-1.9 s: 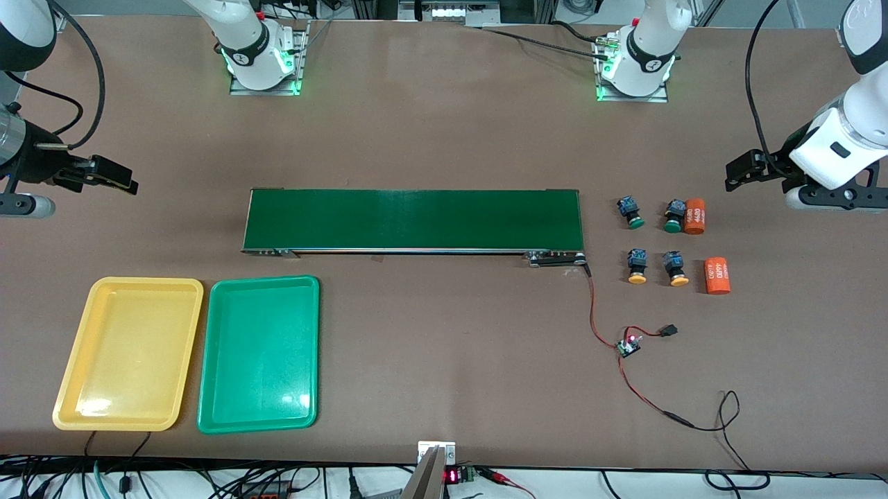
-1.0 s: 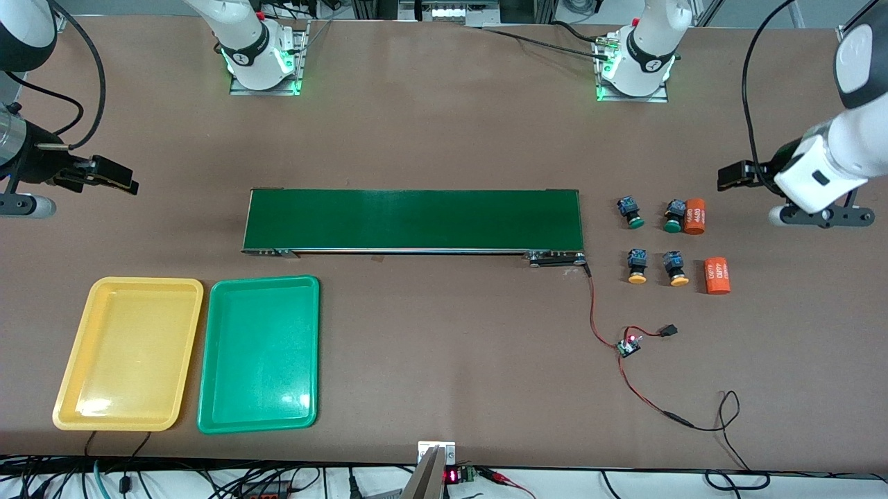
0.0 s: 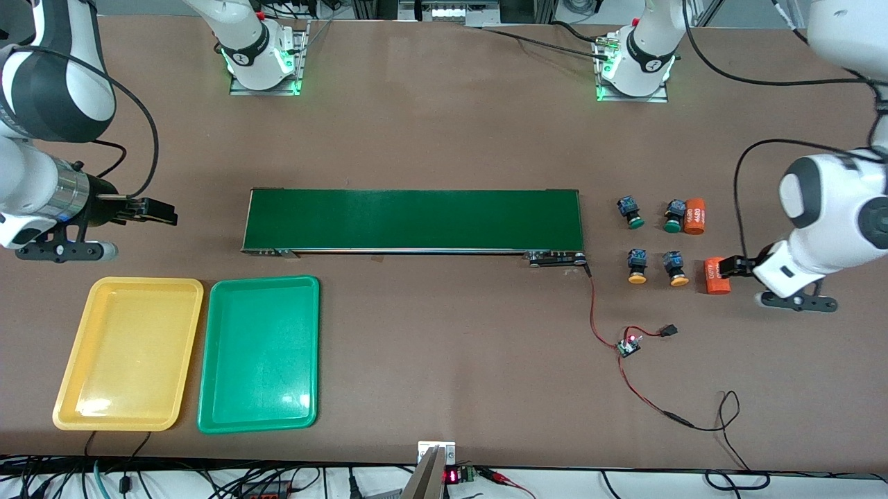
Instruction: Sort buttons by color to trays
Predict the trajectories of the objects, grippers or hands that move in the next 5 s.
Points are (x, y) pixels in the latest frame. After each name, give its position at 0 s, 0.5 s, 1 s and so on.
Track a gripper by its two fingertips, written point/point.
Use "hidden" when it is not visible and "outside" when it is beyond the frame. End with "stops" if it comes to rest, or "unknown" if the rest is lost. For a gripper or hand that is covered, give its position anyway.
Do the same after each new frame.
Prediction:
orange cylinder: (717, 274) (717, 274) (720, 271) (674, 246) (596, 226) (555, 220) (540, 220) (536, 220) (528, 220) (520, 220) (511, 219)
robot's left gripper: (725, 274)/(768, 278) (703, 278)/(739, 282) (706, 273)/(727, 276) (676, 234)/(696, 242) (591, 210)/(604, 227) (546, 207)/(548, 227) (547, 209)/(546, 231) (574, 208)/(582, 246) (599, 223)/(630, 249) (625, 241)/(664, 251) (623, 255)/(660, 263)

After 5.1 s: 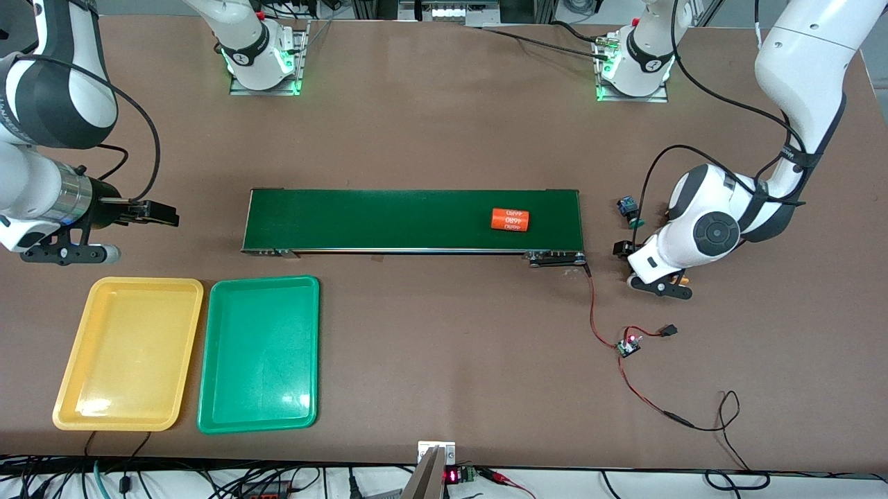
orange cylinder: (509, 219) (501, 219) (493, 219) (485, 219) (477, 219) (470, 219) (462, 219) (454, 219) (446, 219) (437, 219) (430, 219)
yellow push button: (637, 266) (637, 263) hidden hidden hidden (530, 222) (523, 222) (516, 222) (509, 222) (501, 222) (494, 222)
robot's left gripper: (621, 254)/(657, 261) (627, 251)/(645, 255) (625, 248)/(641, 251) (570, 210)/(586, 213) (531, 206)/(550, 207) (549, 214)/(589, 213) (641, 256)/(683, 249) (664, 266)/(701, 263) (658, 256)/(681, 255) (660, 252)/(673, 252) (606, 222)/(620, 223)
robot's right gripper: (129, 220)/(175, 222) (129, 221)/(175, 222) (130, 220)/(175, 221) (130, 220)/(176, 221) (133, 219)/(178, 220) (147, 197)/(190, 198) (203, 173)/(244, 175) (297, 171)/(337, 172) (304, 174)/(344, 176) stops

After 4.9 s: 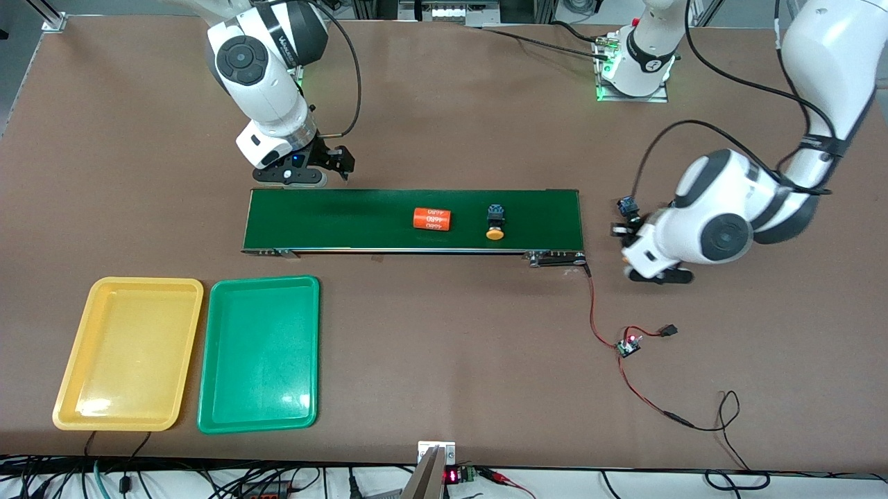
orange cylinder: (431, 219) (424, 219) (416, 219) (409, 219) (400, 219) (393, 219) (384, 219) (376, 219) (368, 219) (360, 219) (353, 219)
yellow push button: (495, 222) (488, 222) (480, 222) (473, 222) (464, 222) (456, 222) (448, 222) (440, 222) (432, 222) (426, 226) hidden
yellow push button: hidden hidden (534, 219) (528, 219) (520, 219) (512, 219) (504, 219) (496, 219) (488, 219) (479, 219) (472, 219)
orange cylinder: hidden (695, 216) (695, 216) hidden (695, 216) (695, 216) (695, 216) (695, 216) (695, 216) (704, 217) (717, 220)
robot's left gripper: (620, 228)/(633, 229) (540, 203)/(554, 204) (532, 208)/(560, 208) (562, 214)/(604, 212) (646, 234)/(689, 237) (708, 238)/(751, 248) (698, 223)/(736, 233) (684, 209)/(716, 217) (686, 215)/(716, 222) (690, 218)/(708, 223) (707, 218)/(727, 224)
robot's right gripper: (303, 175)/(343, 177) (303, 176)/(343, 177) (303, 176)/(343, 177) (303, 176)/(343, 178) (358, 173)/(398, 177) (406, 188)/(445, 192) (409, 212)/(448, 218) (415, 217)/(452, 222) (420, 218)/(447, 222) (409, 231)/(425, 233) (251, 289)/(269, 291)

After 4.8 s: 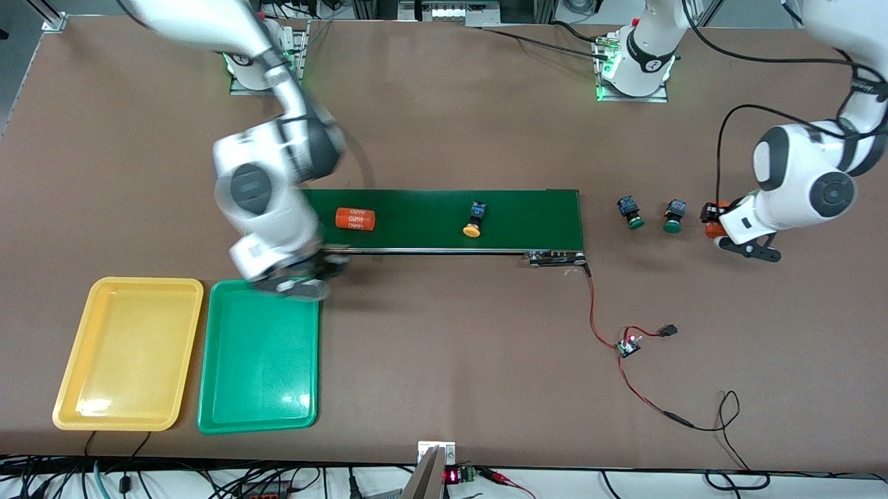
orange cylinder: (355, 219) (347, 219) (338, 219) (330, 219) (321, 219) (312, 219) (304, 219) (296, 219) (288, 219) (279, 219) (271, 219)
yellow push button: hidden (158, 301) (158, 311) (157, 322) (157, 330) stops
yellow push button: (475, 219) (466, 219) (458, 219) (449, 219) (441, 219) (432, 219) (423, 219) (414, 219) (406, 220) (358, 237) (214, 277)
orange cylinder: (717, 220) hidden hidden hidden (526, 216) (517, 217) (509, 216) (501, 215) (493, 216) (485, 216) (476, 216)
green push button: (630, 212) (630, 212) (630, 212) (630, 212) (630, 212) (630, 212) (630, 212) (630, 212) (632, 212) (617, 212) (565, 214)
robot's left gripper: (705, 219)/(724, 224) (655, 214)/(673, 225) (563, 209)/(571, 227) (535, 211)/(538, 231) (570, 213)/(584, 249) (619, 218)/(652, 240) (617, 210)/(655, 211) (610, 211)/(643, 207) (617, 209)/(632, 207) (619, 208)/(635, 207) (547, 208)/(563, 209)
robot's right gripper: (310, 273)/(328, 275) (155, 298)/(174, 297) (149, 323)/(166, 321) (131, 315)/(171, 312) (211, 250)/(251, 252) (342, 210)/(381, 216) (379, 199)/(415, 207) (388, 214)/(425, 223) (400, 220)/(424, 226) (379, 236)/(391, 239) (196, 281)/(211, 282)

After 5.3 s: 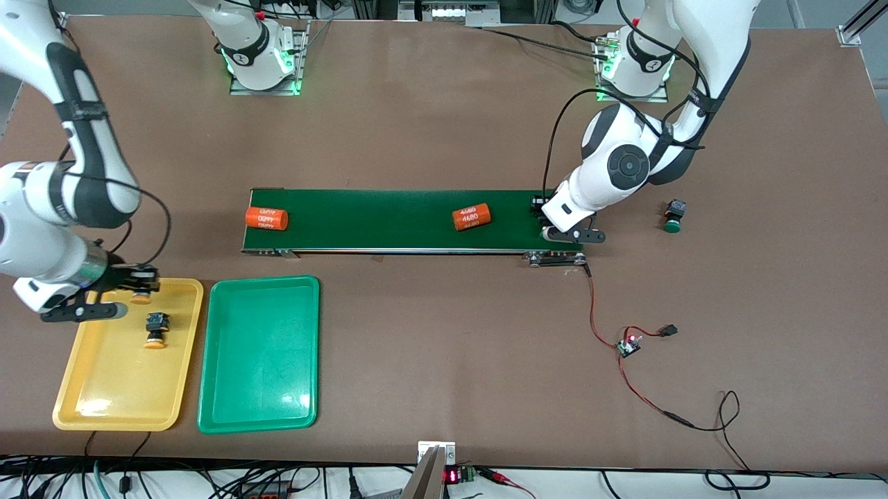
orange cylinder: (266, 219) (258, 218) (249, 219) (232, 221) (215, 224) stops
yellow push button: (142, 286) (104, 314) (114, 327) stops
orange cylinder: (470, 216) (463, 216) (455, 216) (447, 216) (439, 216) (430, 216) (421, 216) (413, 216) (406, 216) (398, 216) (390, 216)
green push button: (545, 218) (538, 220) (530, 220) (522, 220) (513, 220) (506, 220) (498, 220) (490, 220) (482, 220) (474, 220) (466, 220)
green push button: (674, 216) (674, 216) hidden hidden (674, 216) (678, 216) (661, 218) (597, 220) (546, 219) (539, 221) (531, 222)
robot's left gripper: (535, 212)/(554, 214) (547, 207)/(585, 209) (634, 218)/(673, 220) (670, 210)/(705, 222) (664, 203)/(696, 215) (669, 208)/(683, 214) (675, 209)/(690, 215) (579, 206)/(595, 209) (537, 212)/(554, 214) (542, 204)/(579, 209) (630, 203)/(676, 205)
robot's right gripper: (142, 288)/(157, 287) (105, 319)/(119, 316) (100, 327)/(126, 320) (124, 288)/(164, 285) (189, 212)/(228, 215) (291, 193)/(329, 200) stops

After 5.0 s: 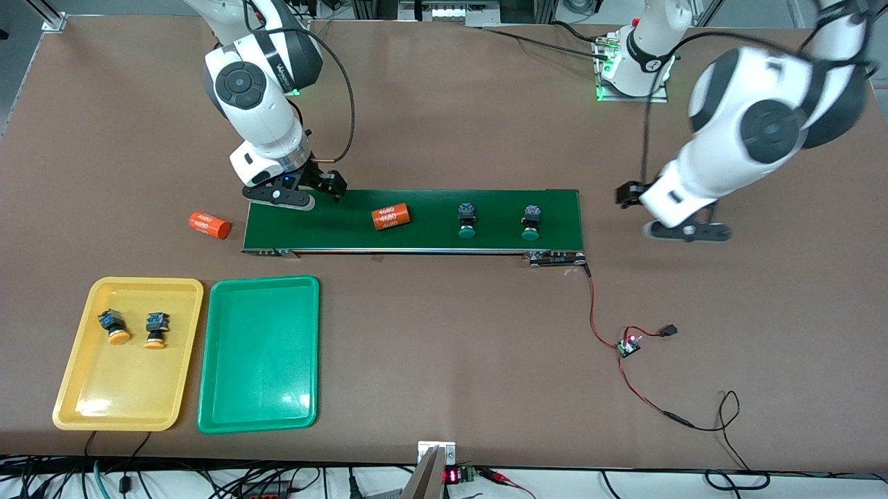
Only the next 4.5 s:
orange cylinder: (390, 216) (383, 216) (375, 216) (367, 216) (359, 216) (351, 216) (342, 216) (334, 216) (325, 216) (317, 216)
green push button: (466, 220) (458, 220) (450, 220) (442, 220) (434, 220) (426, 220) (418, 220) (376, 232) (283, 260) (191, 289)
green push button: (531, 222) (523, 222) (515, 222) (507, 222) (499, 222) (491, 222) (482, 222) (474, 222) (466, 222) (457, 222)
robot's left gripper: (627, 203)/(673, 206) (731, 188)/(788, 191) (732, 185)/(789, 187) stops
robot's right gripper: (296, 193)/(335, 200) (297, 193)/(336, 200) (343, 180)/(381, 187) (366, 195)/(405, 201) (375, 207)/(413, 212) (392, 195)/(429, 200) (396, 198)/(431, 203) (401, 211)/(417, 212) (338, 240)/(356, 243) (165, 287)/(184, 287)

